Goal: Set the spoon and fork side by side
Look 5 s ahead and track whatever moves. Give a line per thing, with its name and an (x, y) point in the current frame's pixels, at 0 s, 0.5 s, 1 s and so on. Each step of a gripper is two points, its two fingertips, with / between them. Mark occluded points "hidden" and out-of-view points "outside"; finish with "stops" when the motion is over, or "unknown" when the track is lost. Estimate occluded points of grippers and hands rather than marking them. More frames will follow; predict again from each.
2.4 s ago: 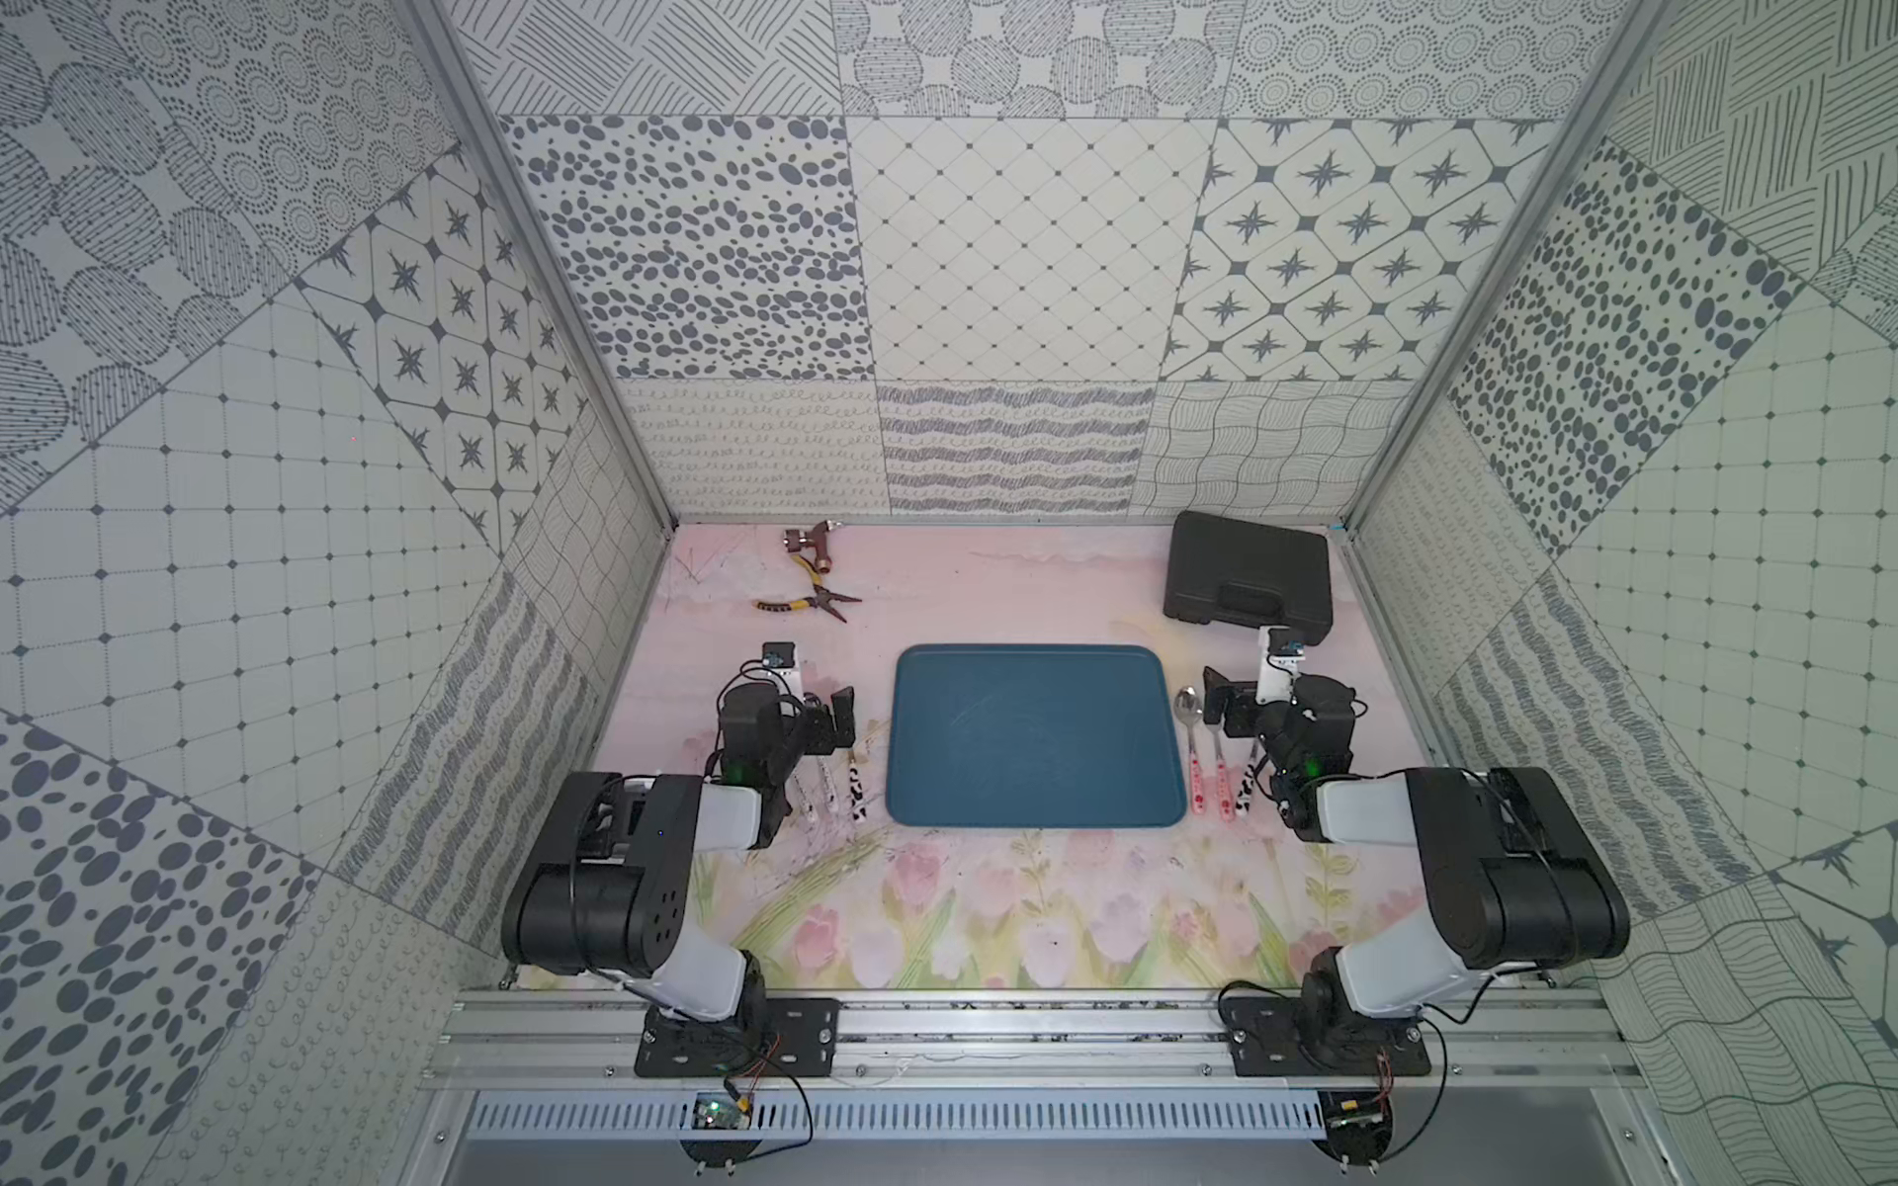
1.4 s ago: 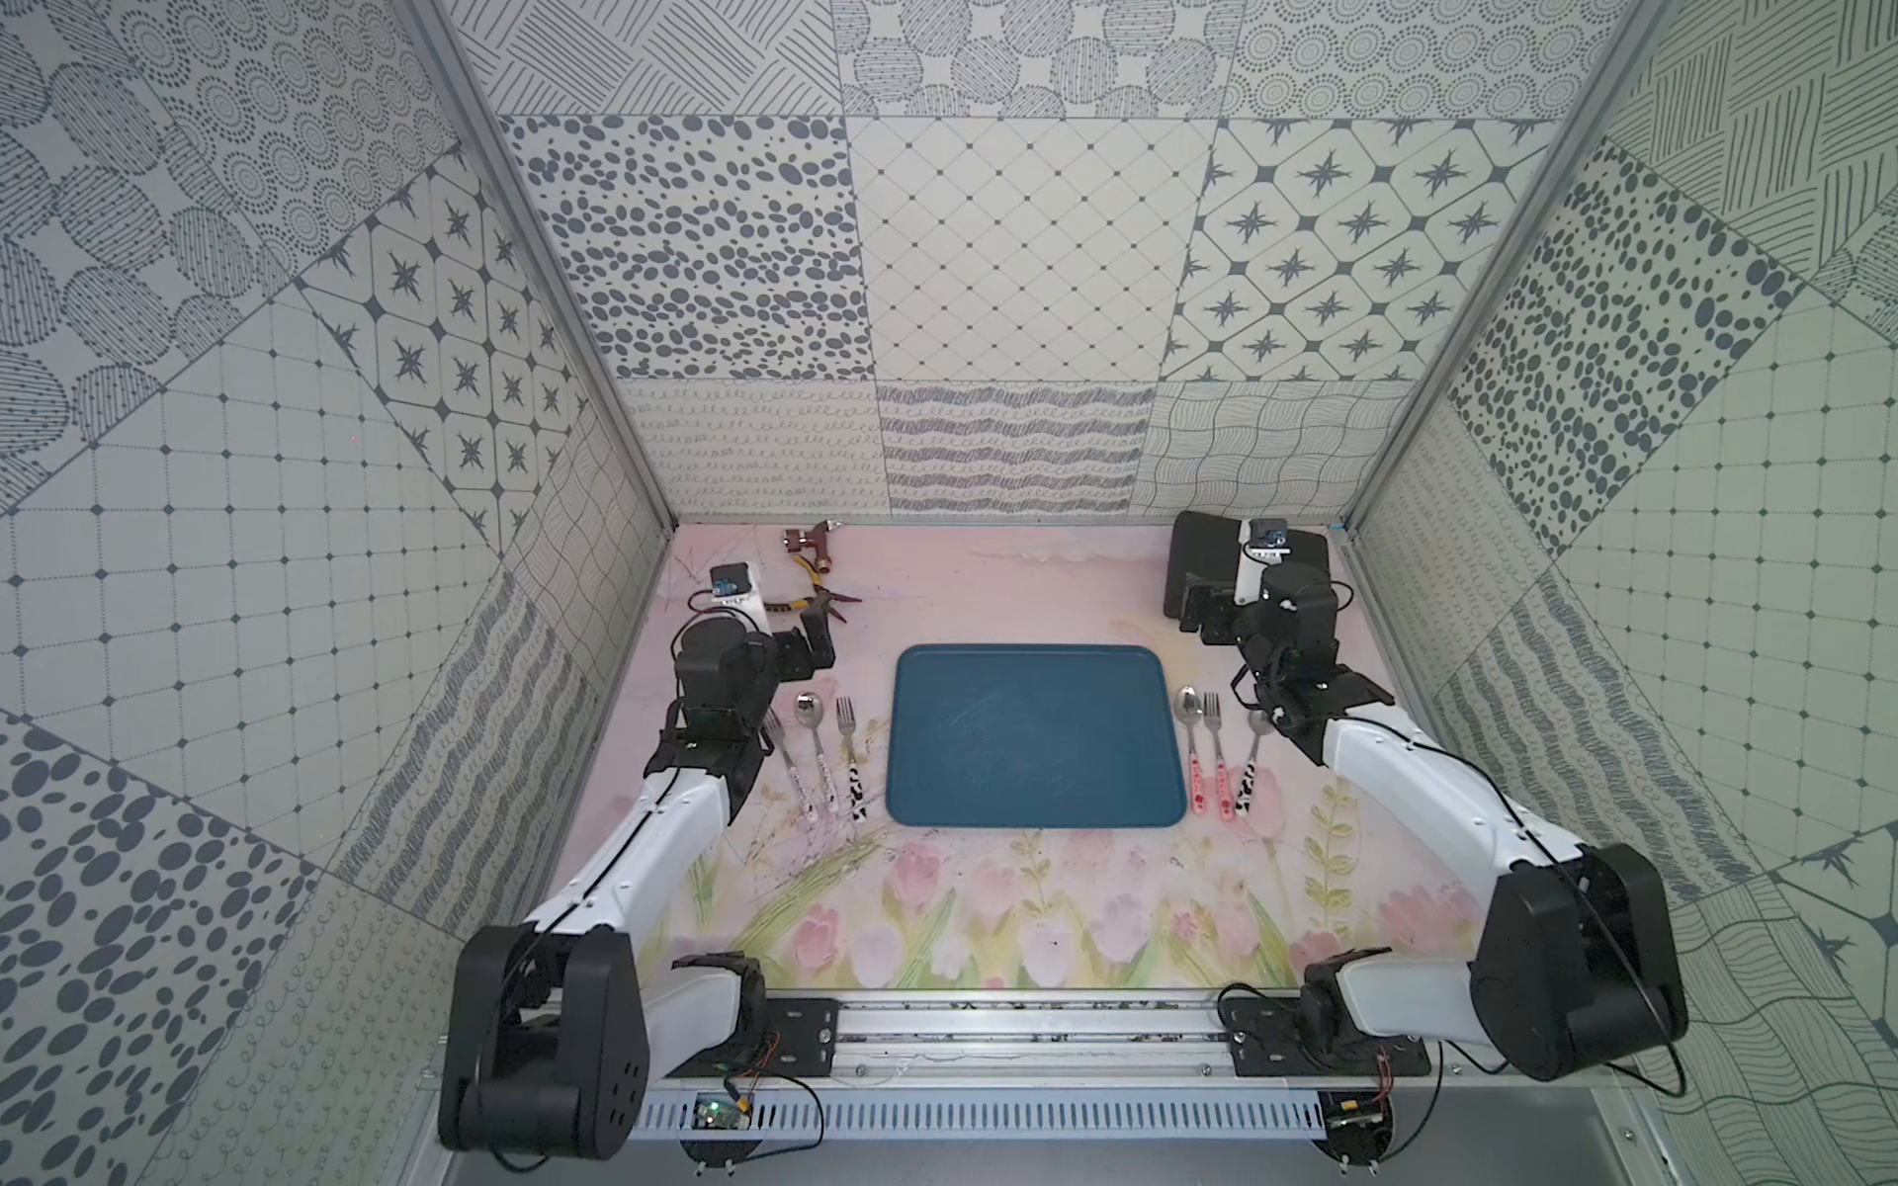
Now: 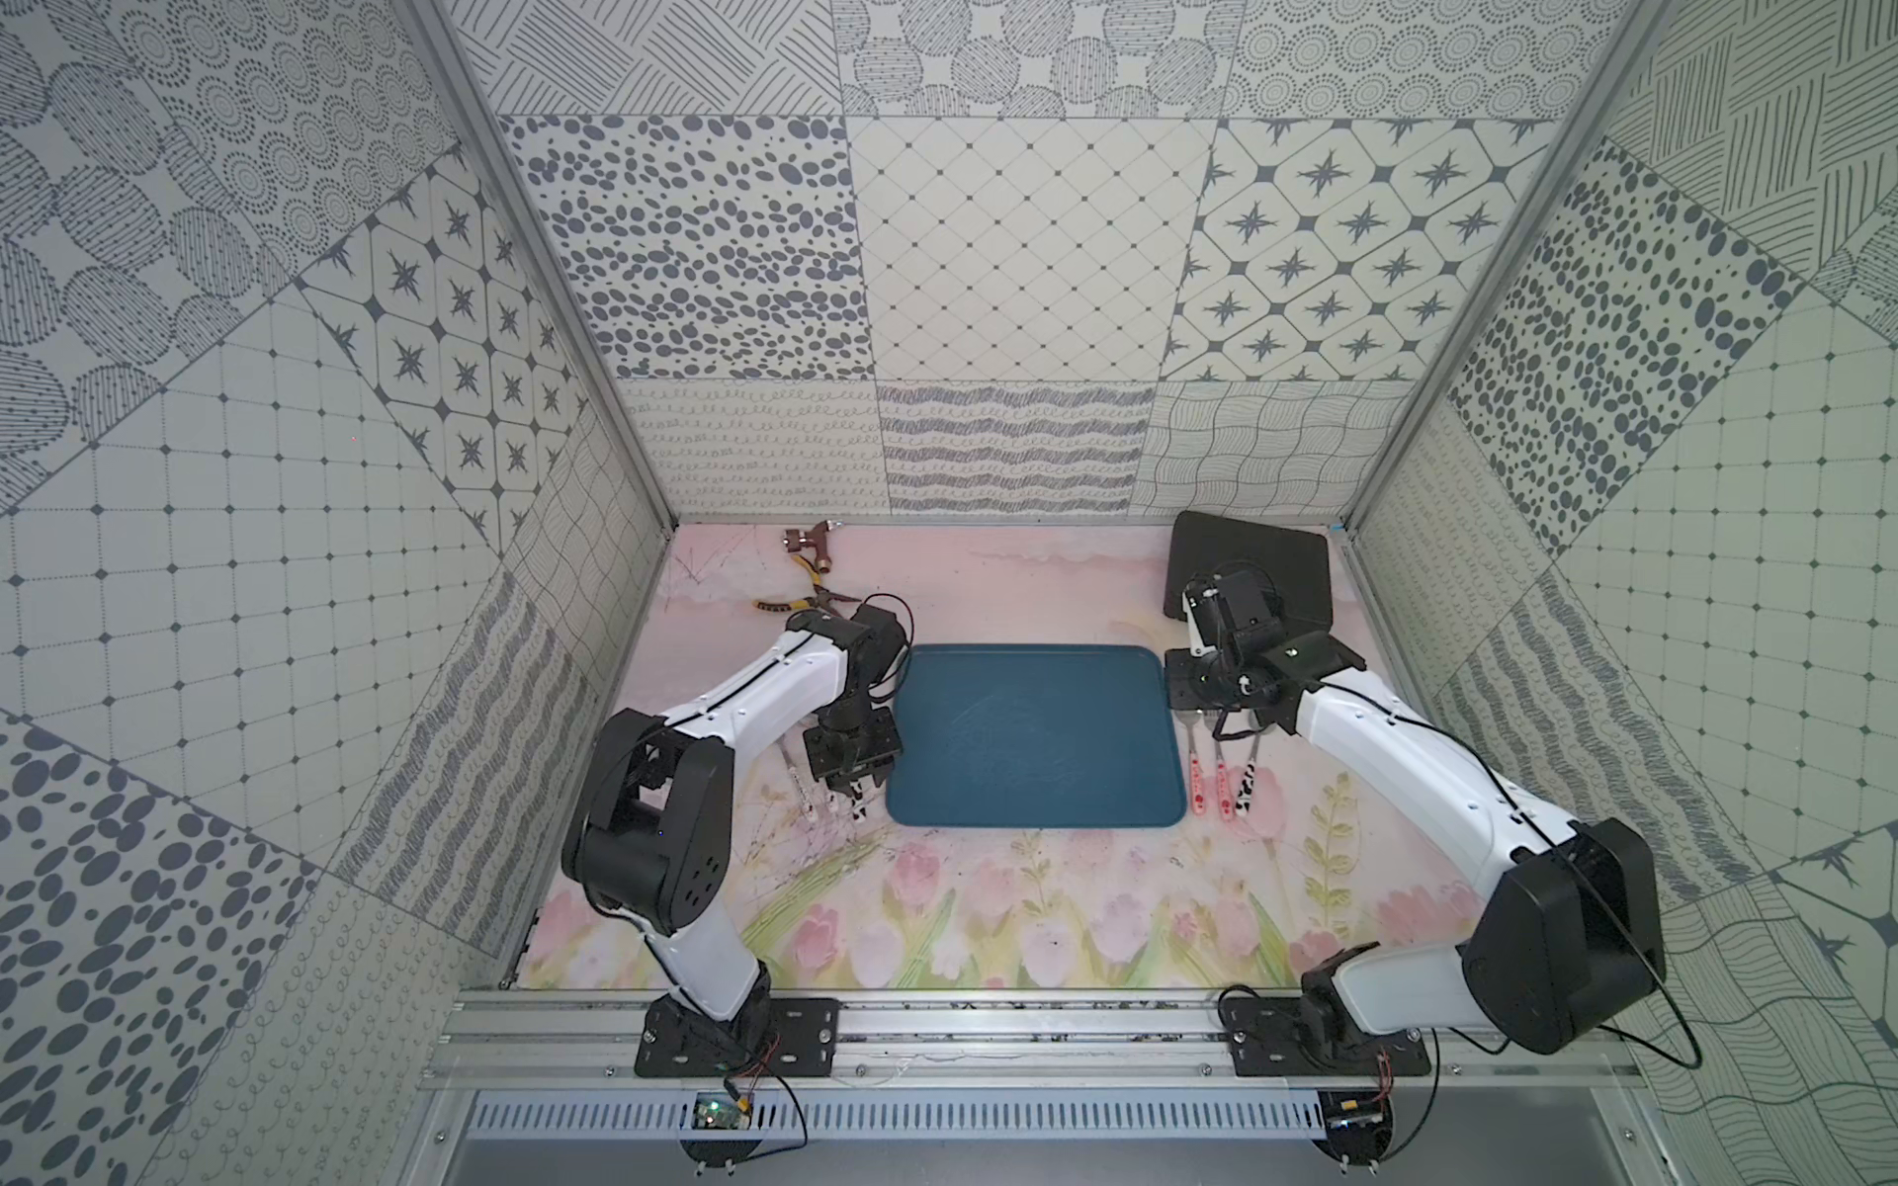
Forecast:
fork with black-and-white handle: (851, 759) (851, 759) (852, 759) (854, 759) (863, 726) (928, 706) (928, 738) stops
left gripper: (872, 777)/(836, 783) (869, 774)/(838, 778) (865, 771)/(841, 773) (860, 771)/(848, 771) (872, 744)/(860, 744) (937, 720)/(922, 720) (937, 750)/(922, 750) (937, 750)/(922, 750) (940, 747)/(925, 747) (946, 744)/(922, 744) (941, 699)/(915, 699)
right gripper: (1180, 706)/(1210, 706) (1179, 709)/(1208, 709) (1177, 712)/(1207, 712) (1177, 712)/(1207, 712) (1177, 715)/(1207, 715) (1180, 718)/(1210, 718) (1183, 718)/(1213, 718) (1183, 718)/(1213, 718) (1186, 718)/(1216, 718) (1189, 718)/(1219, 718) (1247, 741)/(1274, 747)

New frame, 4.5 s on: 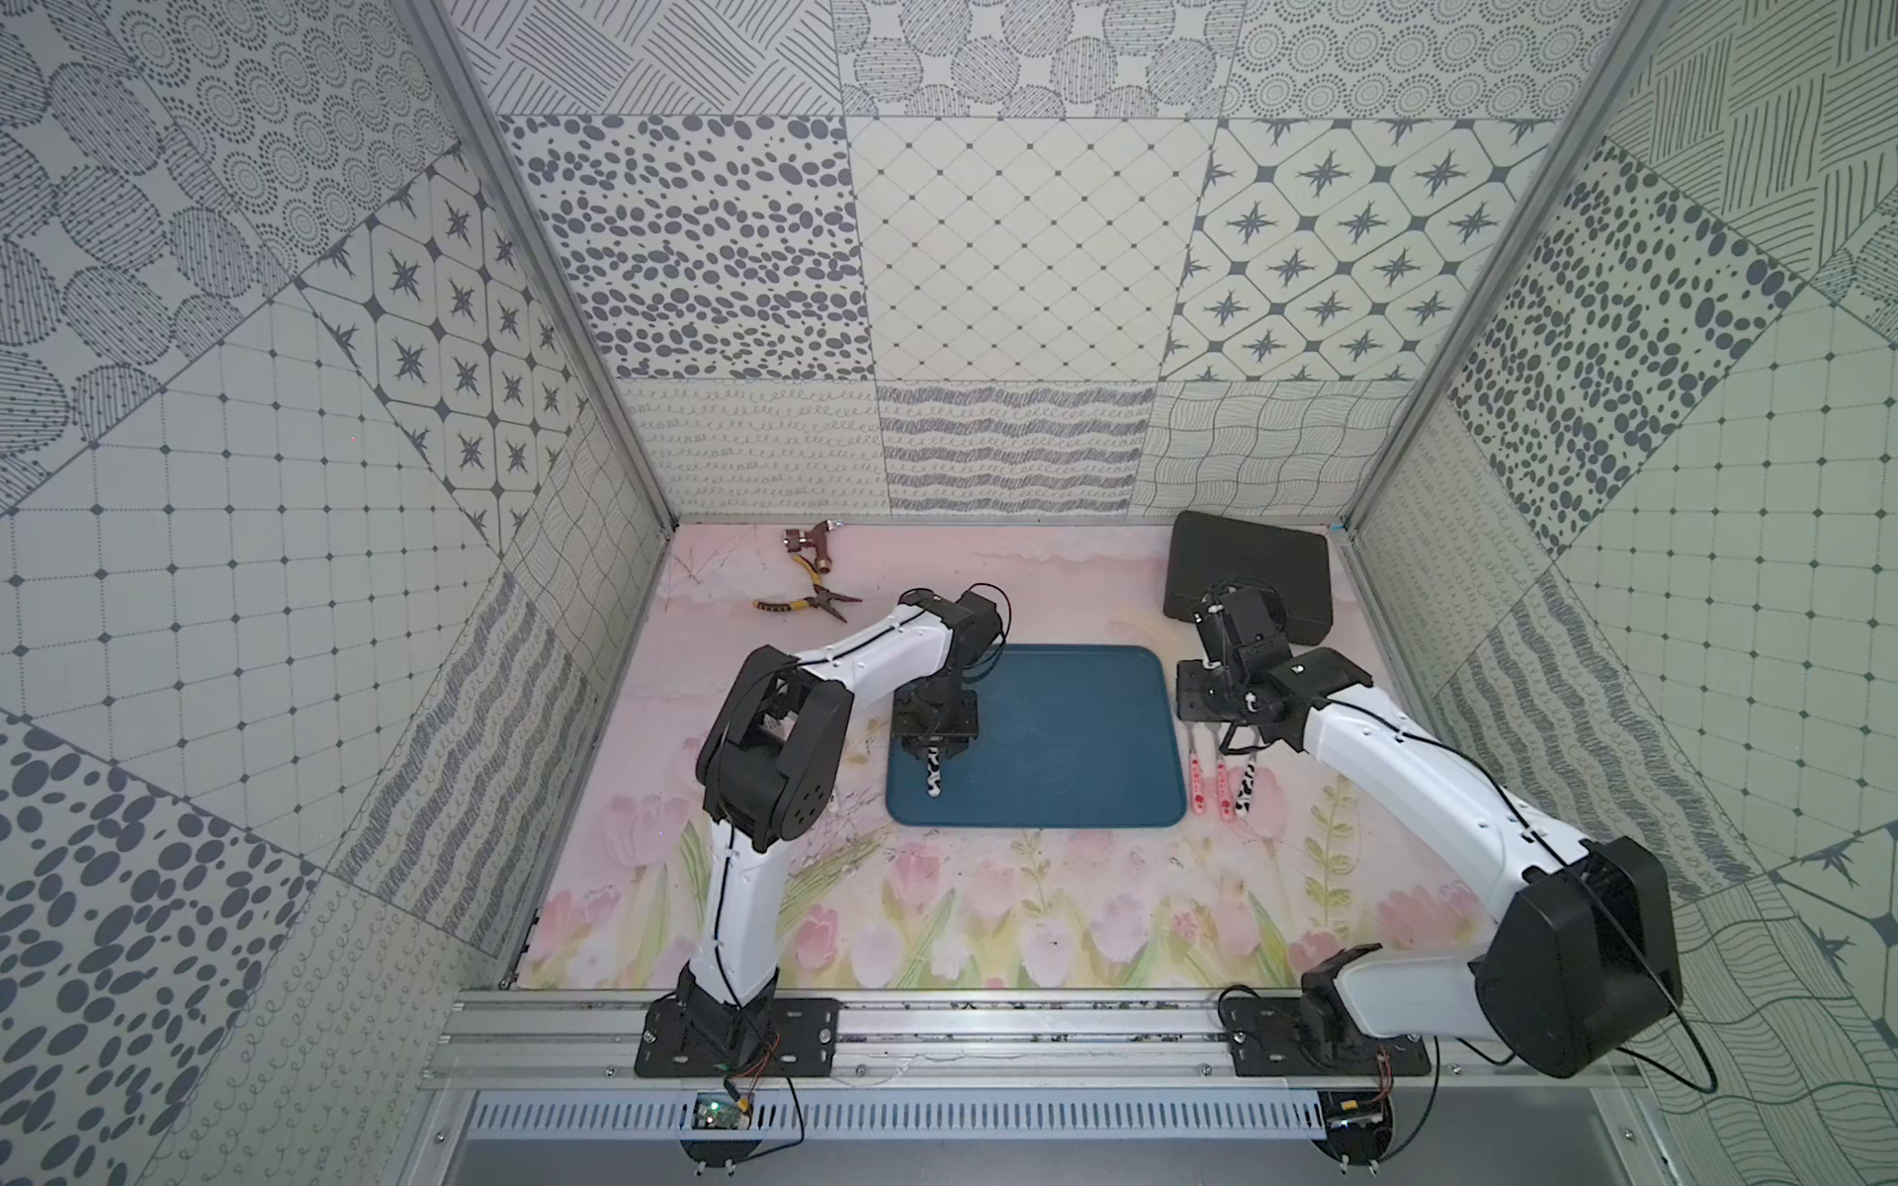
spoon with black-and-white handle: (1252, 753) (1252, 753) (1252, 753) (1252, 752) (1256, 748) (1260, 744) (1201, 691) (1038, 700) (979, 720) (964, 726) (961, 729)
left gripper: (946, 744)/(922, 744) (941, 699)/(915, 699) (923, 722)/(897, 722) (928, 727)/(901, 727) (925, 728)/(898, 728) (922, 729)/(896, 729) (907, 709)/(881, 712) (863, 712)/(836, 718) (858, 734)/(831, 740) (855, 744)/(829, 750) (853, 752)/(827, 758)
right gripper: (1189, 718)/(1219, 718) (1247, 741)/(1274, 747) (1242, 774)/(1268, 780) (1241, 774)/(1263, 779) (1246, 772)/(1263, 777) (1252, 771)/(1263, 774) (1195, 720)/(1210, 723) (1035, 723)/(1050, 723) (976, 743)/(990, 743) (960, 749)/(975, 749) (956, 751)/(971, 751)

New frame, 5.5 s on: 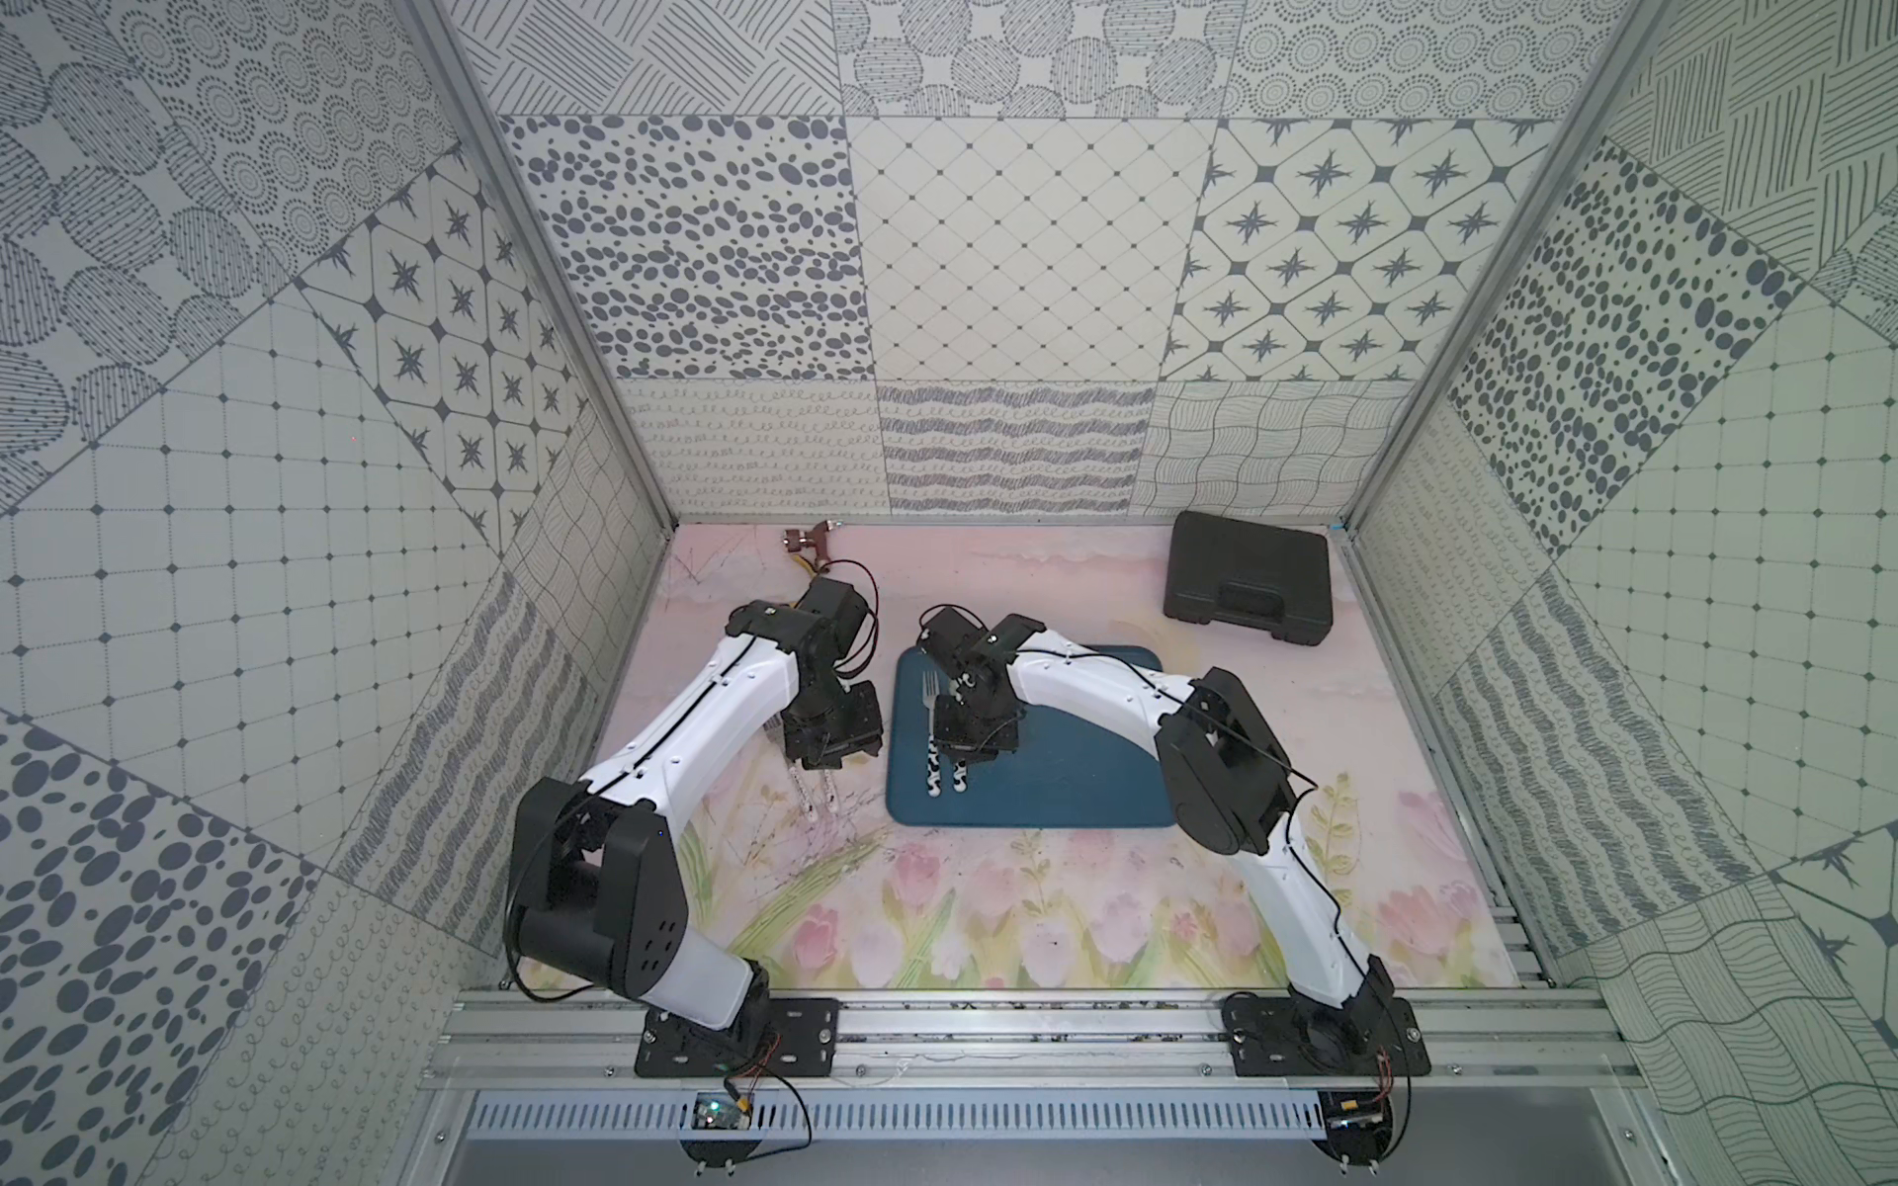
fork with pink handle: hidden hidden hidden (1219, 756) (1219, 756) (1219, 756) (1219, 756) (1219, 756) (1179, 728) (1059, 720) (1008, 730)
right gripper: (952, 753)/(967, 753) (951, 753)/(969, 753) (950, 753)/(972, 753) (1063, 734)/(1087, 735) (1178, 744)/(1202, 747) (1208, 759)/(1231, 762) (1211, 764)/(1232, 767) (1213, 772)/(1228, 775) (1173, 741)/(1187, 744) (1053, 730)/(1068, 731) (1002, 739)/(1017, 739)

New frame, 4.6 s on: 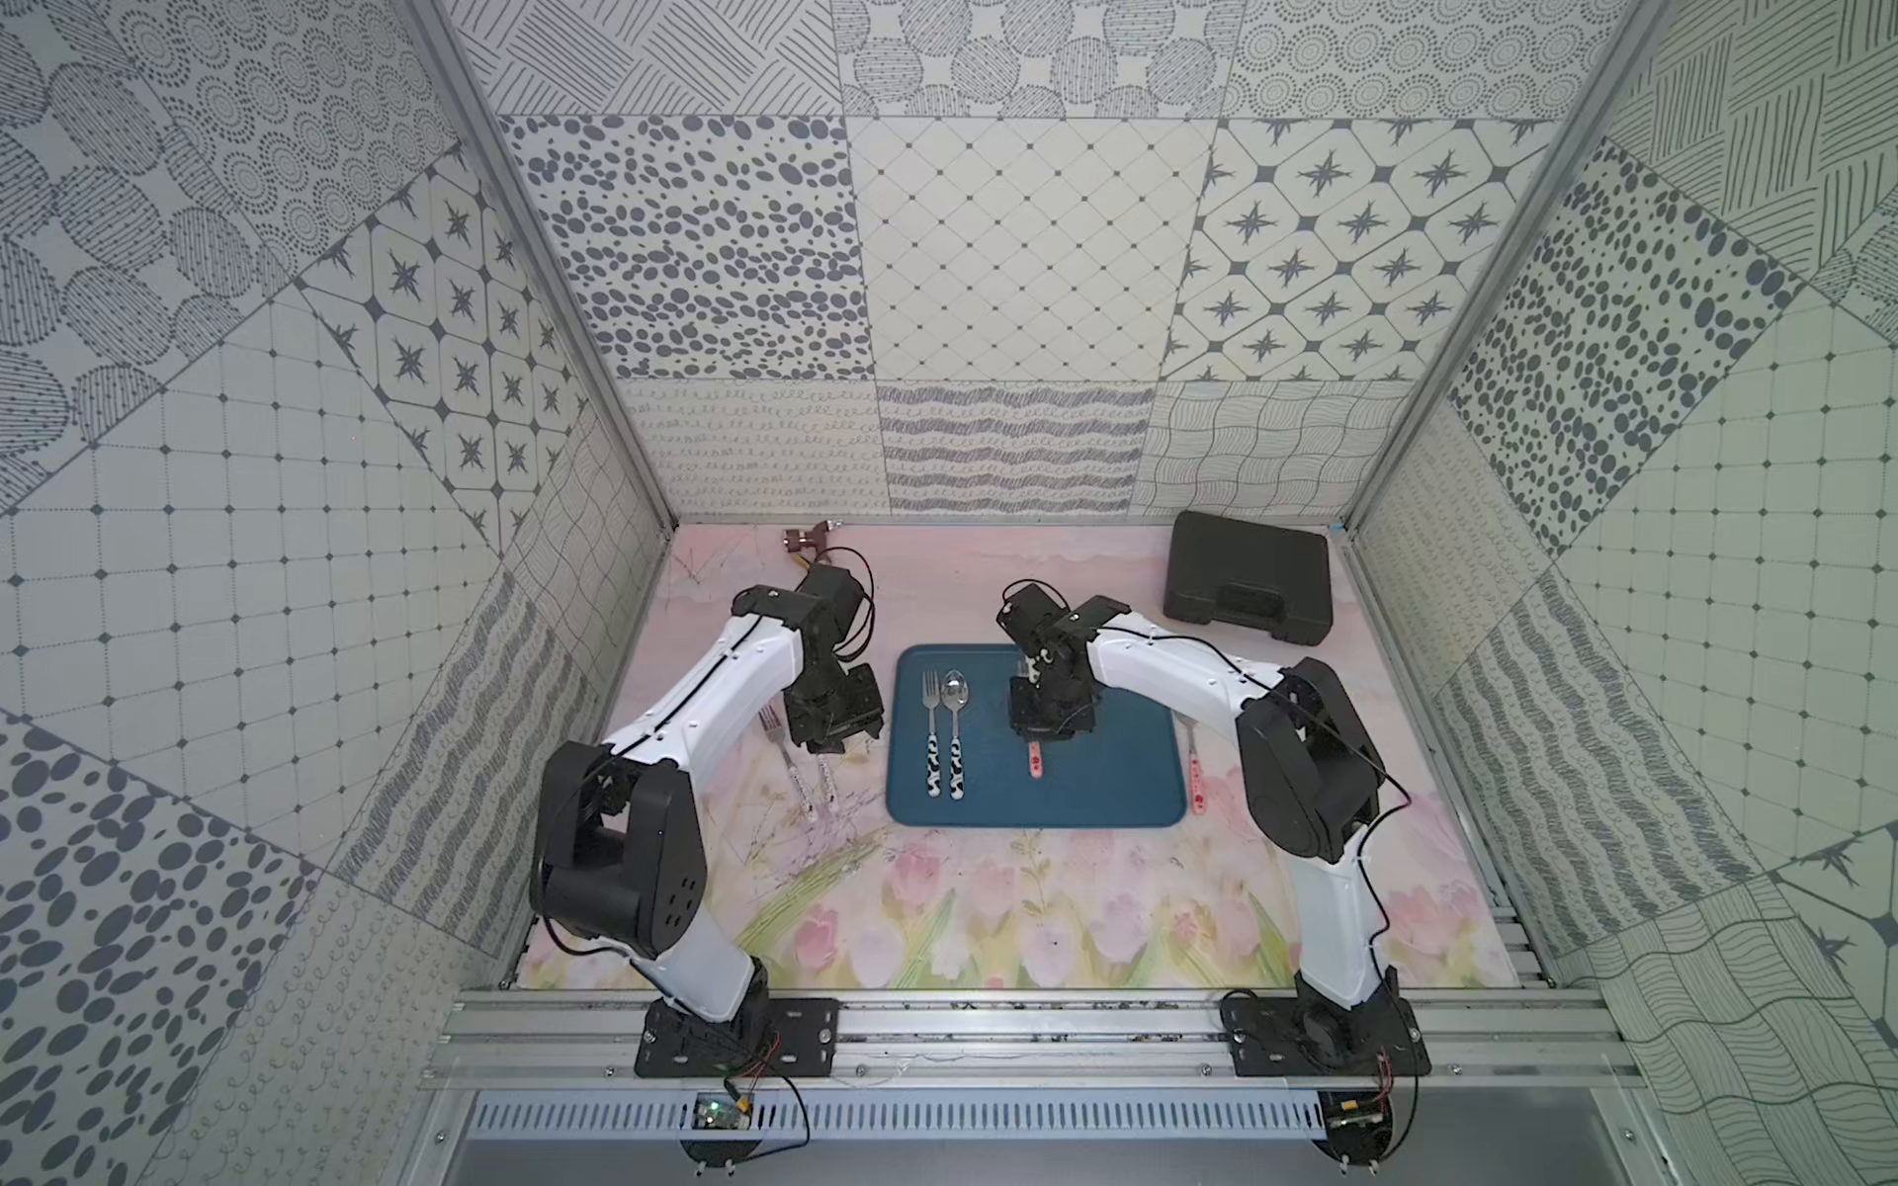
spoon with pink handle: (1192, 750) (1192, 750) (1192, 750) (1192, 750) (1192, 750) (1192, 750) (1194, 750) (1195, 749) (1183, 737) (1127, 710) (1094, 718)
right gripper: (1026, 729)/(1041, 729) (996, 741)/(1011, 741) (1002, 753)/(1017, 753) (1002, 753)/(1018, 753) (1035, 744)/(1059, 745) (1178, 723)/(1202, 729) (1183, 750)/(1206, 754) (1187, 770)/(1209, 773) (1177, 758)/(1192, 760) (1123, 730)/(1138, 730) (1088, 735)/(1106, 735)

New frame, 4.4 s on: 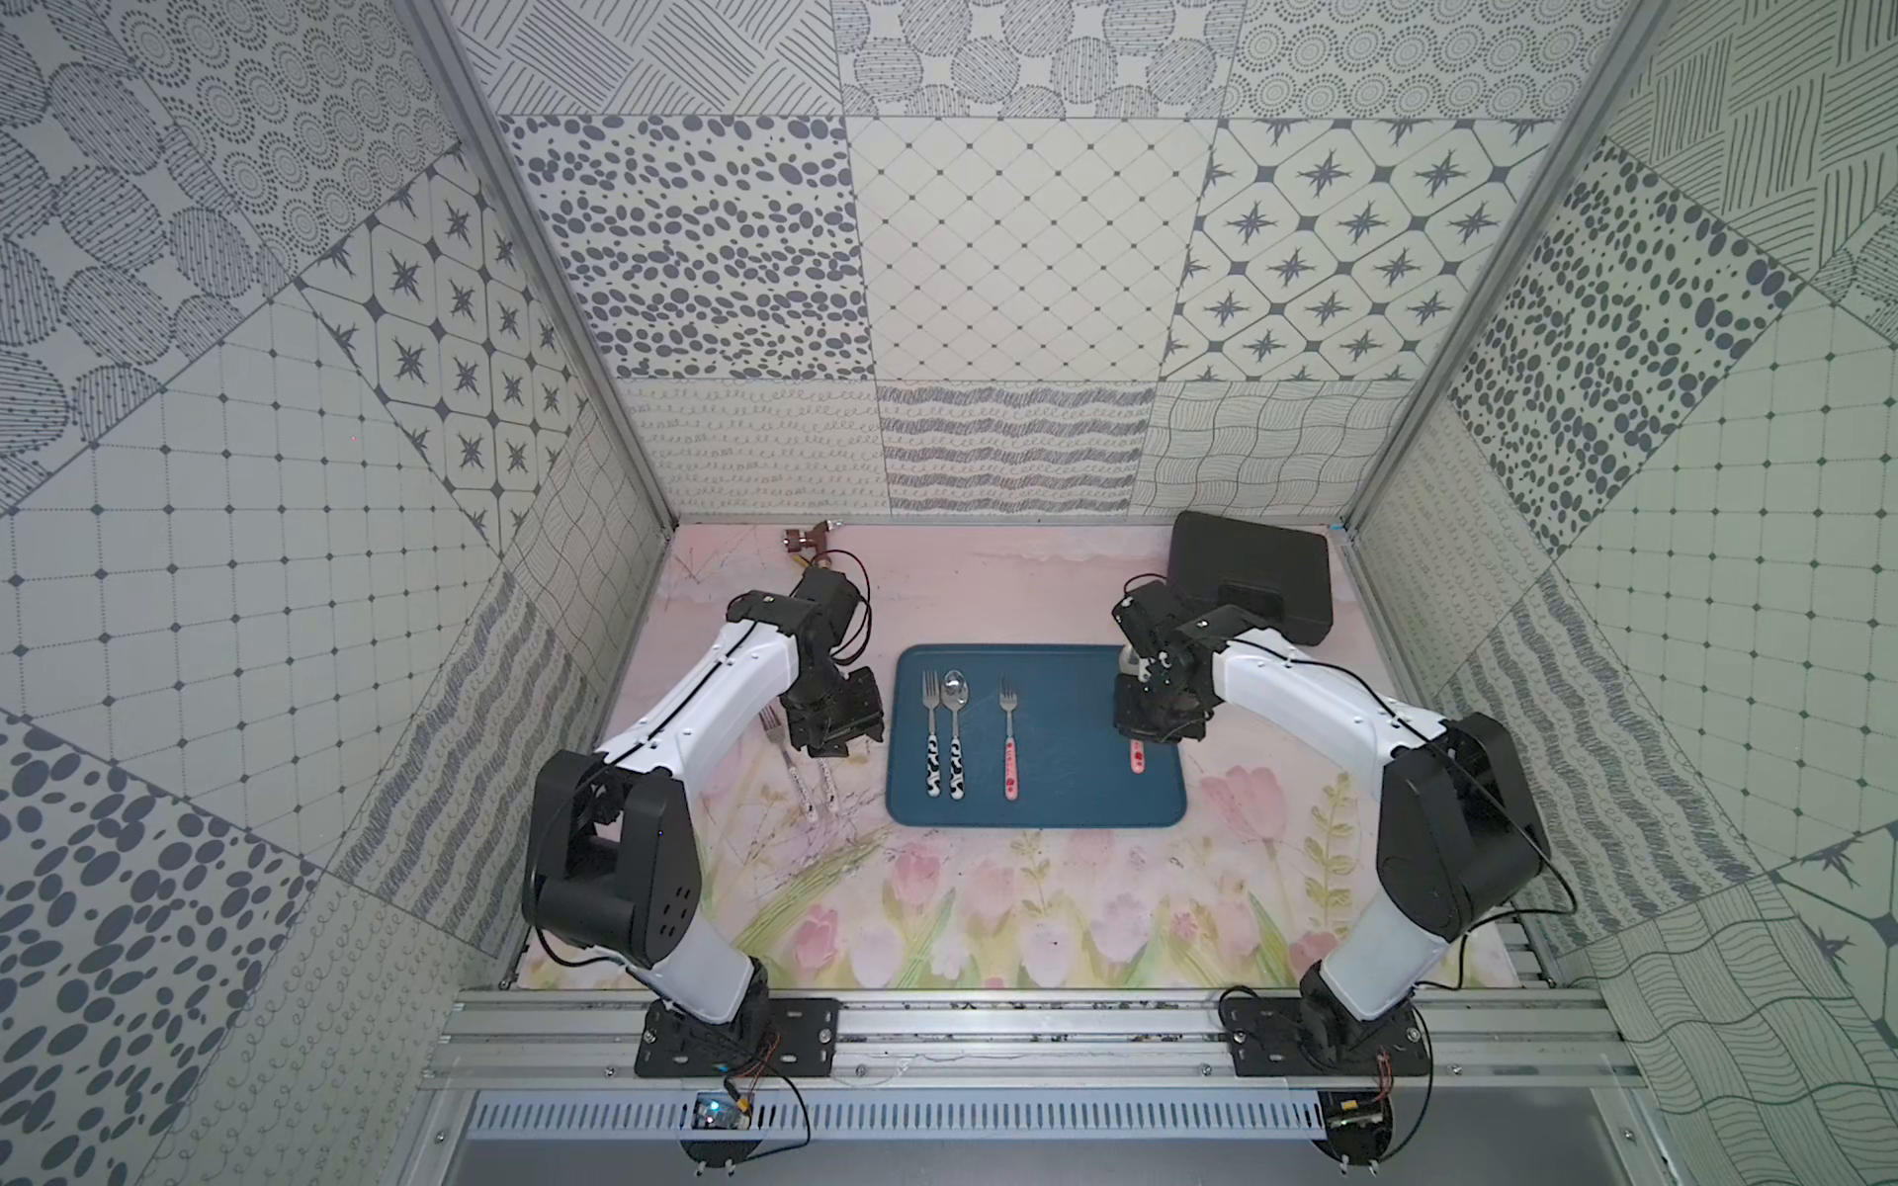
spoon with pink handle: (1133, 709) (1101, 716) (1069, 723) (1056, 726) (1056, 726) (1056, 726) (1055, 725) (1038, 732) stops
left gripper: (854, 741)/(827, 747) (853, 742)/(826, 748) (852, 744)/(825, 750) (851, 744)/(824, 750) (851, 744)/(824, 750) (851, 748)/(824, 754) (850, 750)/(824, 756) (848, 750)/(821, 756) (844, 752)/(818, 758) (829, 761)/(803, 769) (808, 776)/(783, 785)
right gripper: (1130, 729)/(1145, 729) (1095, 734)/(1113, 734) (1061, 739)/(1080, 739) (1052, 739)/(1074, 739) (1062, 735)/(1085, 735) (1051, 742)/(1073, 742) (1051, 749)/(1066, 749) (1032, 754)/(1051, 754) (1034, 744)/(1056, 744) (1059, 735)/(1082, 735) (1101, 728)/(1125, 728)

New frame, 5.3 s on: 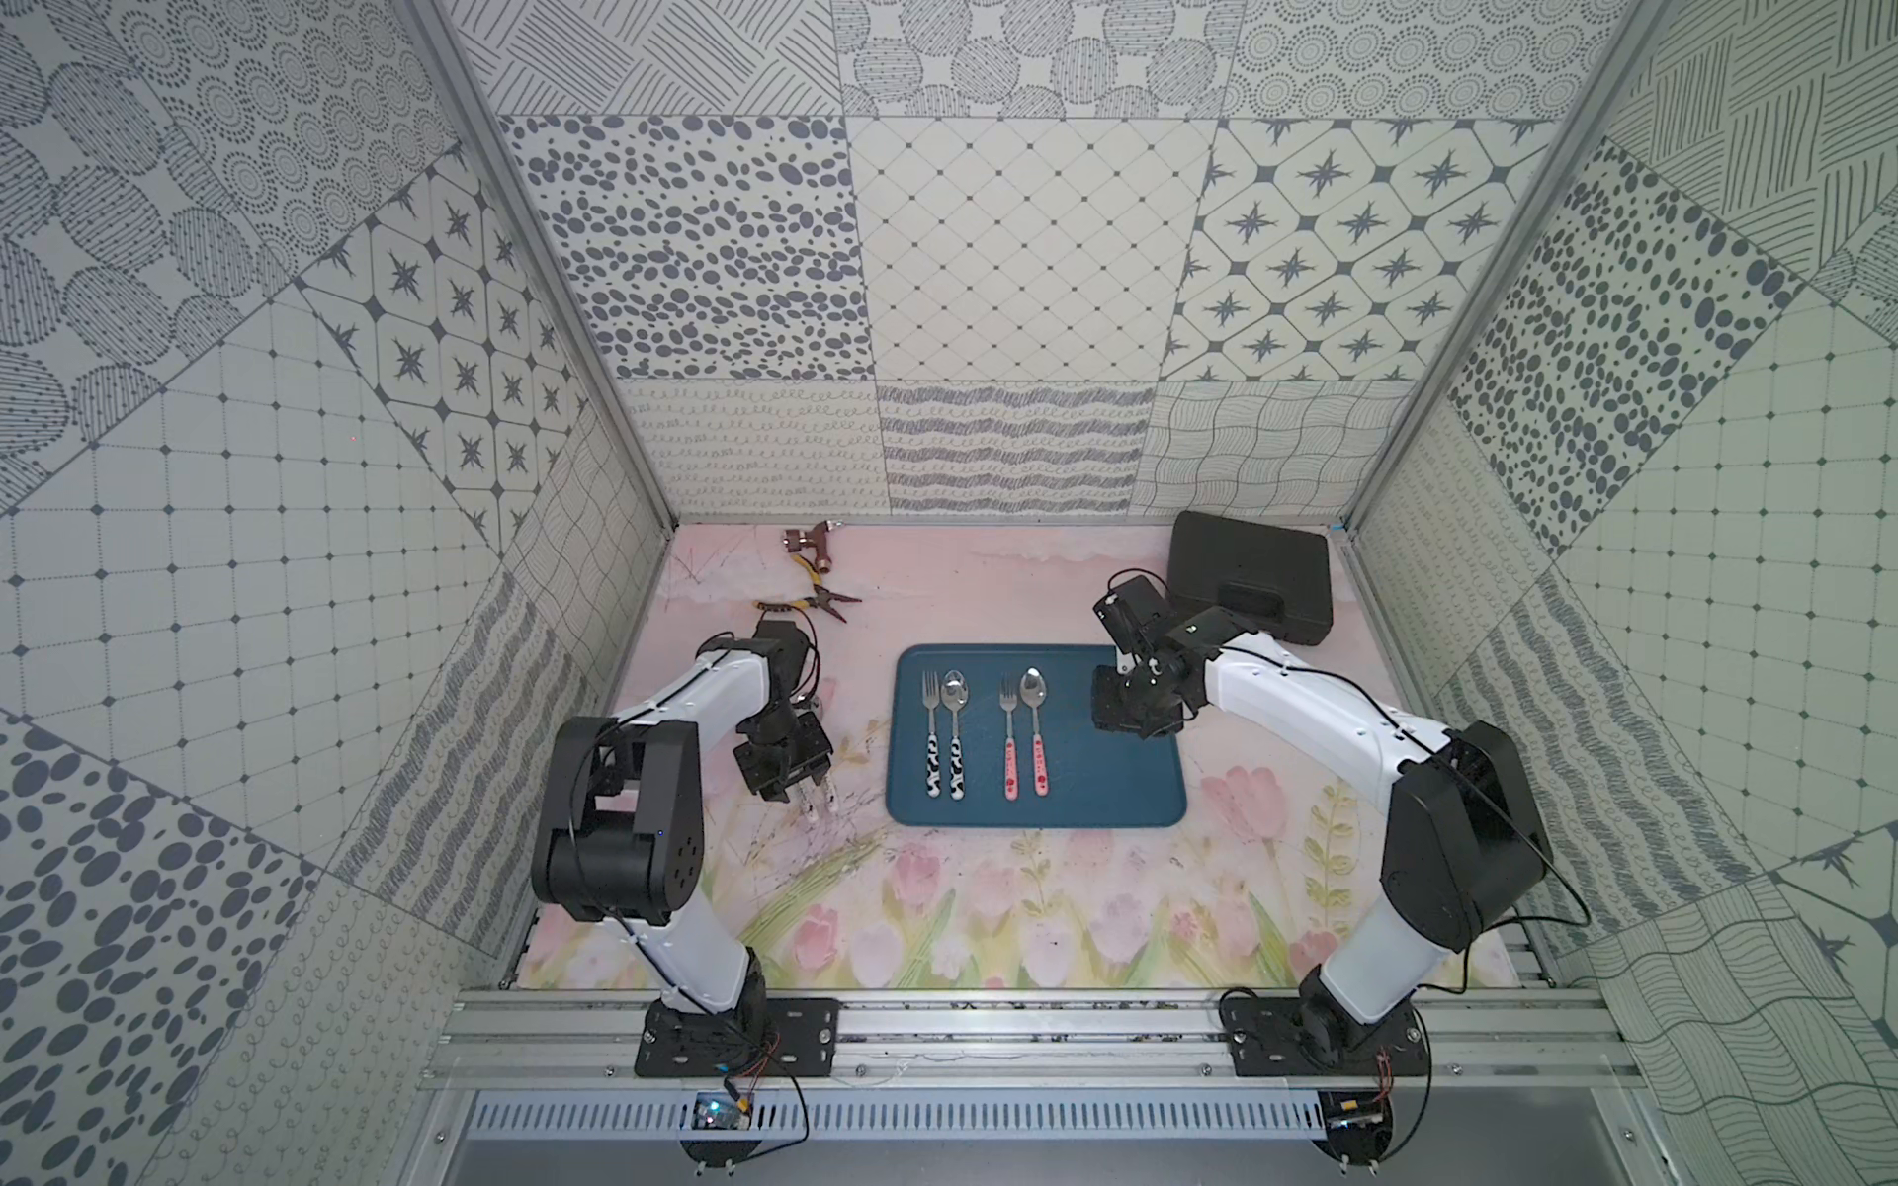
fork with white handle: (789, 765) (789, 765) (789, 753) (825, 732) (979, 687) (1023, 709) (1068, 732) (1085, 741) stops
left gripper: (807, 780)/(783, 789) (801, 783)/(789, 786) (801, 771)/(789, 774) (836, 751)/(824, 754) (988, 710)/(973, 713) (1032, 730)/(1017, 732) (1077, 751)/(1062, 751) (1096, 758)/(1078, 758) (1098, 757)/(1076, 757) (1100, 756)/(1074, 756) (1035, 723)/(1008, 725)
right gripper: (1112, 726)/(1136, 726) (1109, 729)/(1133, 729) (1112, 731)/(1136, 731) (1134, 731)/(1158, 733) (1211, 729)/(1235, 738) (1218, 741)/(1242, 750) (1225, 754)/(1249, 763) stops

